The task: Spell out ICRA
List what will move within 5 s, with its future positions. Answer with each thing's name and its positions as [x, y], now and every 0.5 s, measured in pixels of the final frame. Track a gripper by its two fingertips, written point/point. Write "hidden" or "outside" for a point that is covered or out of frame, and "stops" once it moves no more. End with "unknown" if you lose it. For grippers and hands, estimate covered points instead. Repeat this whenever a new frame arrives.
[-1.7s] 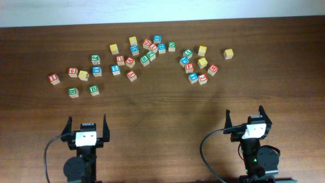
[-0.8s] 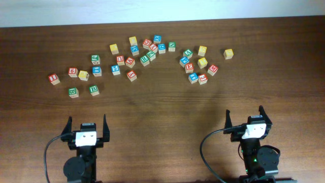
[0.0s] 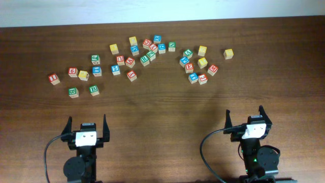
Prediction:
robot's left gripper: [72, 117]/[101, 116] [72, 117]/[101, 116] [72, 117]/[101, 116] [72, 117]/[101, 116] [72, 117]/[101, 116] [72, 117]/[101, 116] [84, 108]/[114, 115] [67, 107]/[110, 125] [48, 34]/[93, 55] [64, 21]/[99, 35] [73, 26]/[73, 26]

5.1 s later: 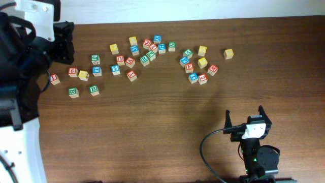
robot's left gripper: [68, 25]/[68, 25] [42, 22]/[42, 22] [21, 54]/[26, 51] [24, 79]/[46, 65] [41, 78]/[44, 76] [62, 58]/[62, 58] [106, 46]/[106, 46] [116, 50]/[127, 49] [112, 59]/[122, 58] [91, 62]/[114, 60] [63, 70]/[86, 62]

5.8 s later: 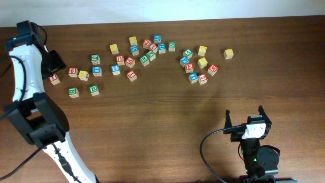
red letter I block: [54, 79] [54, 79] [54, 79] [51, 74] [47, 67] [52, 65] [81, 81] [112, 101] [123, 113] [127, 116] [132, 116]
robot's left gripper: [49, 77]/[63, 69] [42, 84]/[60, 74] [49, 83]/[59, 76] [51, 81]/[57, 77] [51, 80]/[55, 77] [35, 63]/[39, 60] [80, 81]/[84, 79] [113, 99]/[118, 99] [121, 113]/[125, 112] [123, 116]/[127, 116] [129, 115]/[132, 115]

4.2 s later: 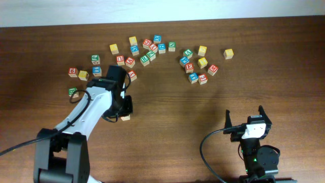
red letter I block: [125, 115] [129, 116] stops
robot's left gripper: [123, 115]/[126, 114] [124, 115]/[128, 115] [128, 114]/[132, 114] [127, 115]/[132, 114] [123, 115]/[136, 114] [126, 115]/[133, 114] [126, 115]/[133, 114] [127, 115]/[132, 115] [127, 115]/[132, 115] [123, 115]/[135, 115] [120, 108]/[142, 108]

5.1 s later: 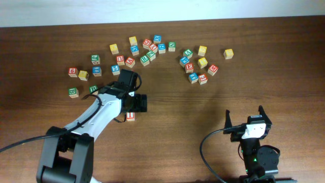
robot's left gripper: [120, 106]/[143, 105] [116, 97]/[139, 97] [116, 96]/[139, 96] [116, 96]/[139, 96] [116, 96]/[139, 96] [116, 96]/[139, 96] [129, 96]/[129, 96] [111, 62]/[111, 62] [114, 85]/[114, 85] stops

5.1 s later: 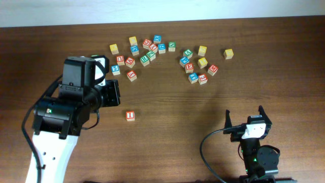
robot's left gripper: [115, 88]/[115, 88] [116, 88]/[116, 88] [108, 89]/[123, 87] [86, 91]/[114, 81] [53, 104]/[77, 85] [54, 108]/[79, 90] stops

